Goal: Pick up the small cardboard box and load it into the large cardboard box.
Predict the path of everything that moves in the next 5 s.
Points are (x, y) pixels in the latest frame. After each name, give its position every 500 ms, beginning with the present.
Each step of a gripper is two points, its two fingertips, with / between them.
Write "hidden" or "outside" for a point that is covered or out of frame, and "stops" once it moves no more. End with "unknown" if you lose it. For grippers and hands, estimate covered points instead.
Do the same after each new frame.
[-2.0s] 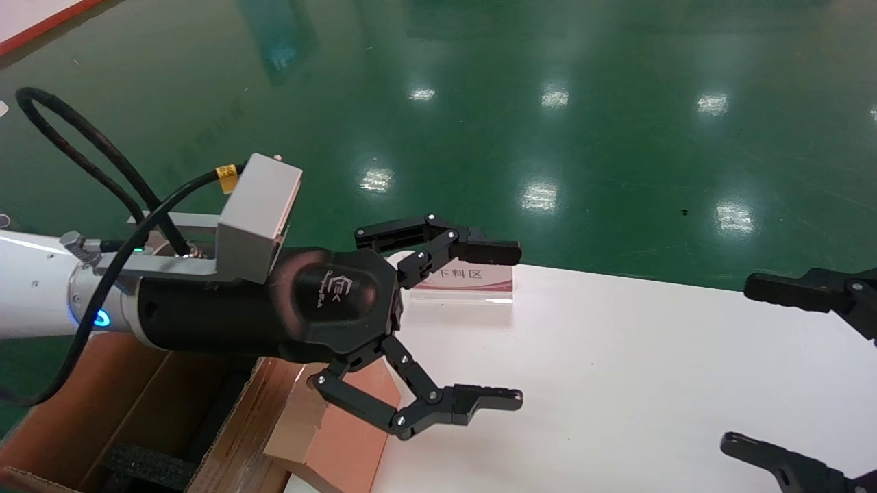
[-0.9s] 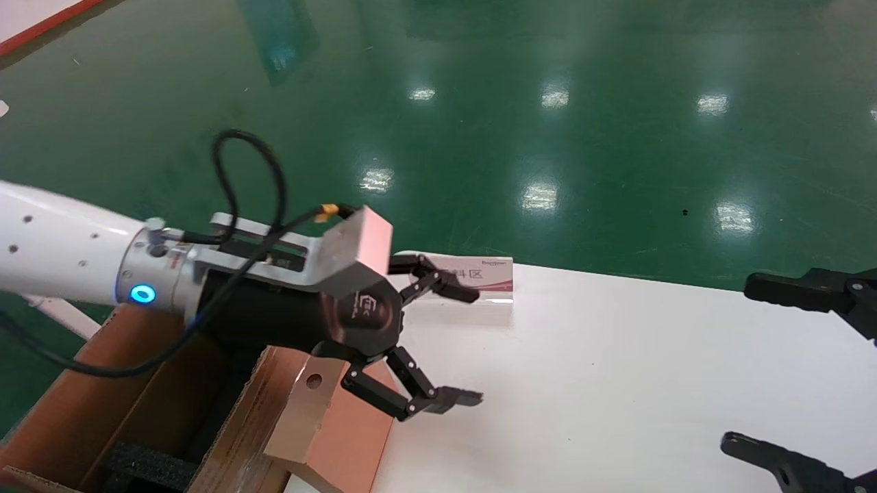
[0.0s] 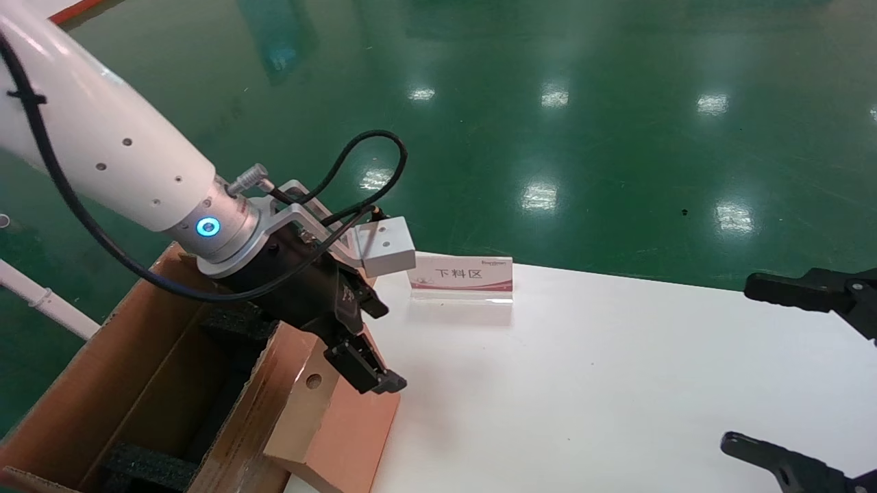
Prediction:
small cardboard box: (336, 409) (336, 409) (336, 409) (336, 409) (336, 409) (336, 409) (334, 409) (330, 408) (328, 407) (325, 408) (319, 395)
robot's left gripper: (403, 392)/(397, 329) (348, 404)/(335, 343) (321, 438)/(305, 375) (324, 457)/(306, 393) (323, 462)/(304, 398) (324, 458)/(305, 394) (333, 442)/(314, 384) (338, 433)/(319, 380) (338, 437)/(319, 385) (337, 435)/(322, 392) (336, 421)/(328, 398)
robot's right gripper: (838, 466)/(850, 315) (838, 466)/(850, 315) (838, 466)/(850, 315) (838, 466)/(850, 315) (839, 466)/(850, 314) (839, 465)/(851, 314) (839, 465)/(851, 314) (839, 465)/(851, 314) (839, 465)/(851, 314) (833, 457)/(845, 317) (814, 425)/(824, 332)

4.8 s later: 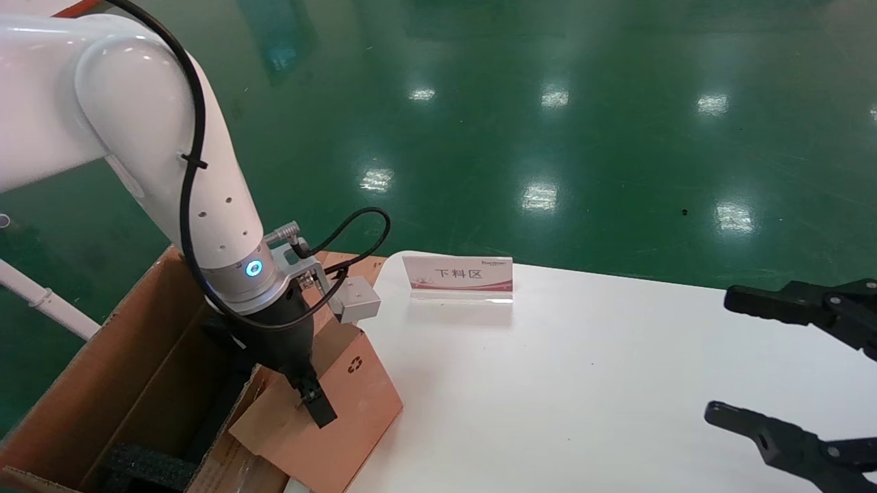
small cardboard box: (321, 409) (317, 373) (267, 226) (133, 267) (129, 323) (130, 363) (116, 377) (112, 367) (126, 357) (134, 372) (144, 386)
robot's left gripper: (336, 430)/(325, 399) (340, 372)/(334, 358) (282, 257)/(275, 245) (171, 287)/(162, 276) (148, 337)/(139, 329) (159, 356)/(150, 350) (145, 364)/(136, 358) (137, 355)/(129, 349) (142, 349)/(134, 343) (150, 362)/(142, 356) (154, 372)/(146, 366)
robot's right gripper: (822, 440)/(833, 324) (806, 402)/(812, 346) (803, 379)/(804, 365) (803, 375)/(804, 368) (803, 387)/(807, 357) (812, 421)/(822, 334) (831, 454)/(843, 318) (839, 464)/(851, 314) stops

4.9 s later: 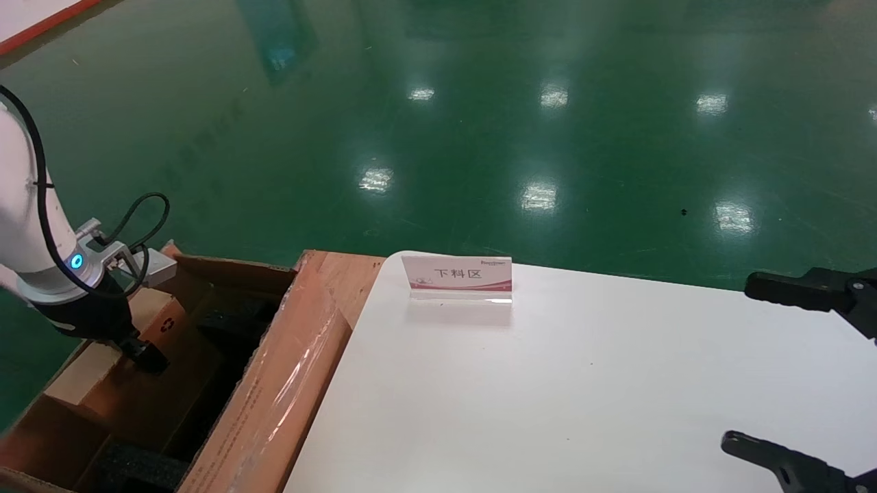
small cardboard box: (140, 383) (161, 398) (182, 412) (199, 423) stops
robot's left gripper: (153, 371)/(145, 365) (155, 373)/(144, 365) (160, 374)/(138, 359) (216, 325)/(186, 297) (307, 264)/(280, 225) (403, 296)/(384, 249) (493, 348)/(481, 285) (548, 388)/(544, 298) (536, 412)/(540, 287) (514, 411)/(520, 277) (516, 413)/(523, 279)

